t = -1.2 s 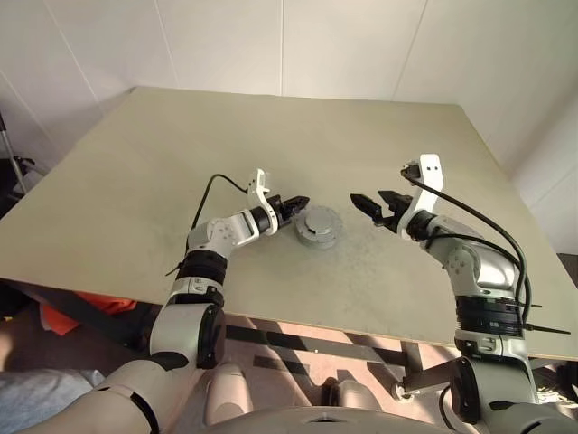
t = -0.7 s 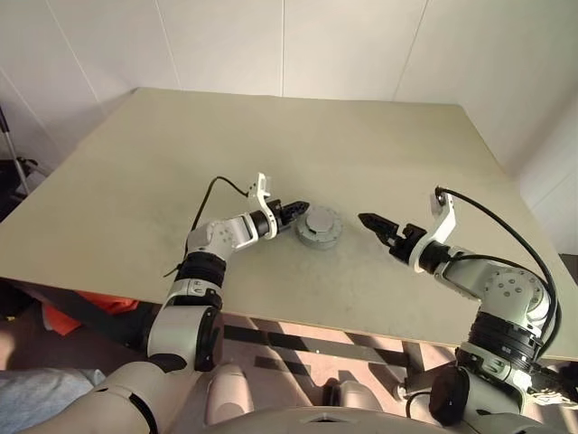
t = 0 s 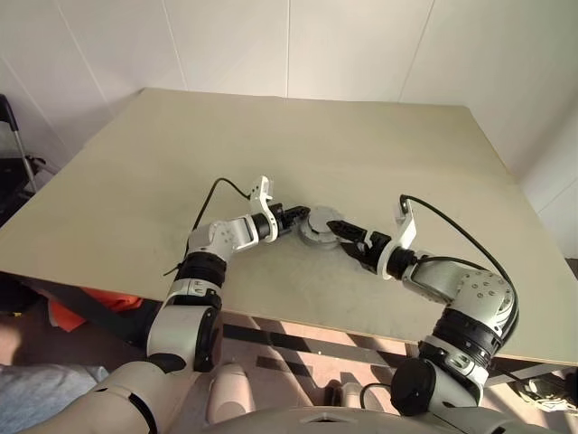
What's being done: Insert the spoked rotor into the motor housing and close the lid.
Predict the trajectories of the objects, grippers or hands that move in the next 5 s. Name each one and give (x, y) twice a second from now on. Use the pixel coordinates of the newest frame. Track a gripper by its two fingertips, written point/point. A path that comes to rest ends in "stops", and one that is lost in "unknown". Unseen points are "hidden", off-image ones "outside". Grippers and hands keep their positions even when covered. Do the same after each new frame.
round gray motor housing: (319, 227) (311, 222) (305, 218) (302, 213) (304, 208) (302, 199) (297, 177) (285, 165) (277, 173) (278, 173) (244, 185)
left gripper: (310, 210)/(301, 219) (300, 207)/(293, 217) (295, 203)/(289, 213) (290, 200)/(285, 210) (289, 199)/(284, 209) (283, 193)/(278, 205) (268, 177)/(265, 194) (264, 163)/(263, 185) (275, 154)/(273, 179) (275, 160)/(273, 180) (241, 169)/(239, 189)
right gripper: (327, 223)/(339, 242) (309, 212)/(322, 238) (306, 206)/(317, 231) (309, 210)/(316, 222) (314, 205)/(320, 215) (313, 195)/(318, 207) (310, 174)/(315, 188) (300, 162)/(304, 176) (292, 170)/(297, 184) (294, 168)/(299, 184) (301, 170)/(309, 186)

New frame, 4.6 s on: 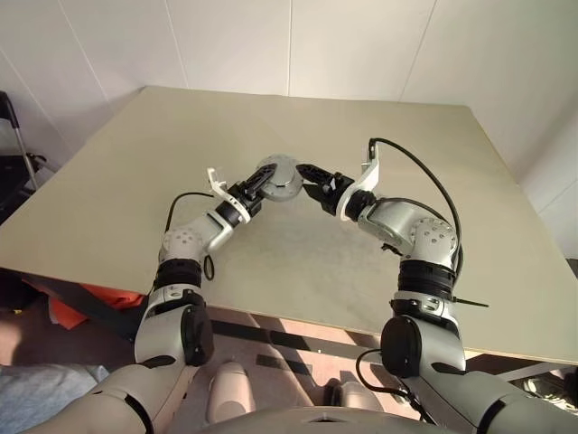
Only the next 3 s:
round gray motor housing: (280, 177) (235, 187) (199, 195) (196, 196) (190, 198) stops
left gripper: (276, 165)/(273, 184) (233, 171)/(231, 190) (195, 168)/(194, 188) (207, 155)/(200, 165) (286, 208)/(264, 190) (290, 210)/(268, 192) (291, 210)/(269, 192)
right gripper: (296, 166)/(303, 184) (303, 170)/(311, 186) (309, 173)/(318, 185) (326, 178)/(334, 182) (366, 199)/(385, 191) stops

